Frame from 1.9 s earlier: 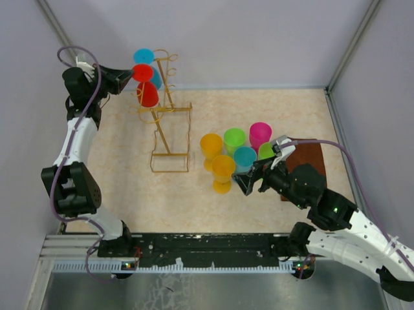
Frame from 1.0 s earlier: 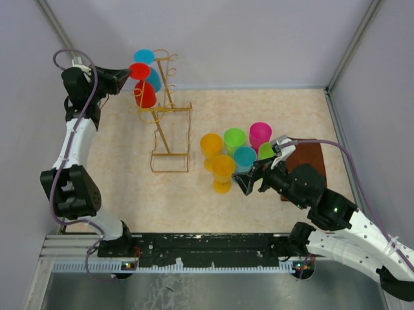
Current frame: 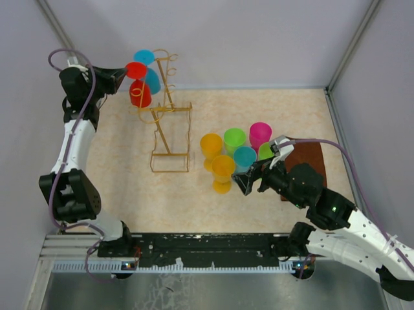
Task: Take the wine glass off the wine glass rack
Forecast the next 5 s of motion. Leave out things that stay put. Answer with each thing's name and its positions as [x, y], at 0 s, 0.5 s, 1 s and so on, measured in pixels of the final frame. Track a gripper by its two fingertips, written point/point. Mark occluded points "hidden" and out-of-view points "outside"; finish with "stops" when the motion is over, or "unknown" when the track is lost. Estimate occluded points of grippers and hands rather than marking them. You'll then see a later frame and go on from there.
red wine glass: [138, 86] [124, 99] [109, 111] [101, 128] [121, 161] [154, 174] [177, 180] [194, 181] [193, 174] [191, 167] [191, 166]
robot's left gripper: [125, 69]/[125, 69] [120, 66]/[120, 66] [104, 79]/[104, 79] [98, 116]/[98, 116] [126, 145]/[126, 145] [161, 163]/[161, 163] [184, 174]/[184, 174] [190, 175]/[190, 175] [187, 173]/[187, 173] [186, 177]/[186, 180] [188, 183]/[188, 183]
robot's right gripper: [232, 174]/[252, 163] [233, 174]/[253, 163] [233, 173]/[254, 162] [241, 164]/[263, 154] [240, 166]/[262, 155] [233, 170]/[252, 159] [213, 181]/[227, 167] [201, 188]/[208, 179] [197, 182]/[197, 182] [196, 176]/[196, 176] [195, 176]/[195, 176]

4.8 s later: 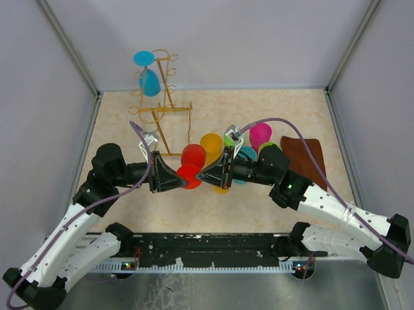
red wine glass: [191, 165] [190, 167] [193, 174] [196, 182] [198, 188] [200, 189] [203, 183] [216, 186] [245, 186] [256, 182] [264, 182]
robot's left gripper: [188, 181]/[188, 182] [185, 188]/[185, 188] [181, 204]/[181, 204] [179, 212]/[179, 212] [177, 216]/[177, 216] [177, 216]/[177, 216] [181, 194]/[177, 218] [178, 185]/[178, 213] [174, 170]/[181, 195] [167, 160]/[179, 180] [166, 159]/[179, 179]
robot's right gripper: [195, 175]/[195, 175] [202, 171]/[207, 162] [213, 156]/[223, 149] [206, 172]/[210, 164] [215, 183]/[210, 176] [212, 180]/[212, 179] [213, 175]/[213, 175] [221, 181]/[221, 181] [243, 184]/[243, 184] [252, 180]/[252, 180] [258, 180]/[258, 180]

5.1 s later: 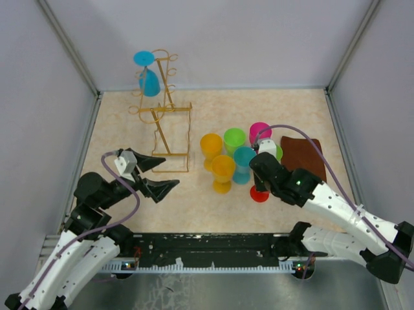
robot's left gripper: [166, 159]/[179, 179] [160, 154]/[175, 172] [146, 144]/[165, 162] [134, 134]/[156, 139] [128, 117]/[152, 113] [104, 85]/[129, 76] [107, 77]/[124, 66] [120, 70]/[131, 57] [127, 65]/[136, 55] [131, 61]/[136, 54] [133, 61]/[137, 55]
robot's right gripper: [257, 179]/[258, 179] [257, 179]/[258, 178] [254, 181]/[258, 180] [248, 177]/[265, 172] [249, 173]/[271, 168] [248, 174]/[270, 168] [245, 177]/[268, 170] [246, 177]/[268, 171] [246, 178]/[269, 171] [245, 177]/[266, 169] [244, 177]/[265, 170]

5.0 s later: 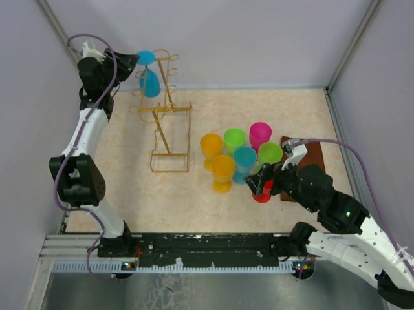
blue wine glass: [149, 76] [145, 71] [136, 68] [135, 67] [132, 66] [116, 69] [96, 95] [115, 141] [157, 169] [183, 183] [192, 181]
robot's left gripper: [133, 61]/[137, 55] [136, 61]/[137, 60] [132, 56]/[132, 56] [131, 55]/[131, 55] [128, 52]/[128, 52] [117, 55]/[117, 55] [100, 89]/[100, 89] [118, 139]/[118, 139] [162, 172]/[162, 172] [176, 186]/[176, 186] [185, 183]/[185, 183]
robot's right gripper: [244, 177]/[265, 170] [244, 177]/[265, 170] [243, 177]/[264, 170] [243, 177]/[264, 170] [243, 177]/[264, 170] [243, 177]/[264, 170] [236, 172]/[257, 164] [232, 167]/[253, 159] [228, 168]/[247, 159] [208, 182]/[218, 173] [196, 189]/[199, 184]

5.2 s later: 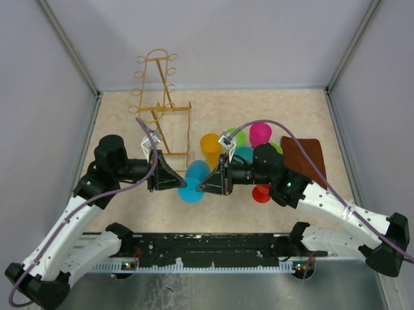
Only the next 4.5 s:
blue wine glass: [195, 180] [193, 177] [196, 176] [197, 182] [200, 190] [207, 190] [223, 190] [241, 189] [246, 189] [246, 189]
robot's left gripper: [187, 184]/[187, 184] [187, 189]/[187, 189] [182, 201]/[182, 201] [178, 209]/[178, 209] [175, 217]/[175, 217] [181, 199]/[175, 222] [178, 188]/[177, 217] [174, 175]/[180, 201] [160, 160]/[175, 182] [131, 148]/[153, 155]
robot's right gripper: [196, 188]/[197, 188] [196, 184]/[196, 184] [211, 163]/[224, 152] [211, 170]/[215, 162] [215, 177]/[214, 176] [221, 183]/[221, 183] [228, 194]/[228, 194] [239, 189]/[239, 189] [226, 191]/[239, 182] [248, 156]/[275, 147]

